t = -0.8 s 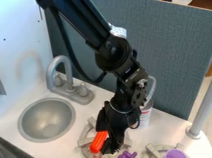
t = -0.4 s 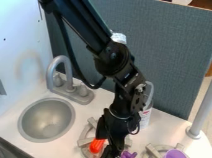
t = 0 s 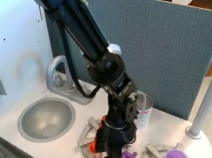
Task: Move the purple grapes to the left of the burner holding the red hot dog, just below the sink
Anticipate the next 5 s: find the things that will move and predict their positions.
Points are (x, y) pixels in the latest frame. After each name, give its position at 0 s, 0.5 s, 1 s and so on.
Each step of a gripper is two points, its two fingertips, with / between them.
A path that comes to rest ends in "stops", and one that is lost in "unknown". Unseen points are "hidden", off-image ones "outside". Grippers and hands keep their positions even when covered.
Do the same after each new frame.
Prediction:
purple toy grapes: (125, 157) hidden hidden hidden hidden hidden hidden (75, 146) (52, 142) (49, 141) (55, 144)
black robot gripper: (98, 152)/(107, 157) outside outside outside outside outside outside (72, 141)/(88, 153) (48, 139)/(64, 148) (44, 139)/(60, 146) (50, 142)/(66, 148)

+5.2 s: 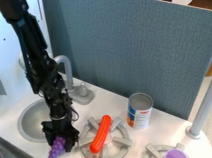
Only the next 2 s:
purple toy grapes: (57, 147) (60, 147) (63, 145) stops
black robot gripper: (52, 145)/(68, 151) (51, 145)/(69, 152) (59, 124)/(77, 133) (101, 111)/(116, 123) (126, 104)/(140, 116)

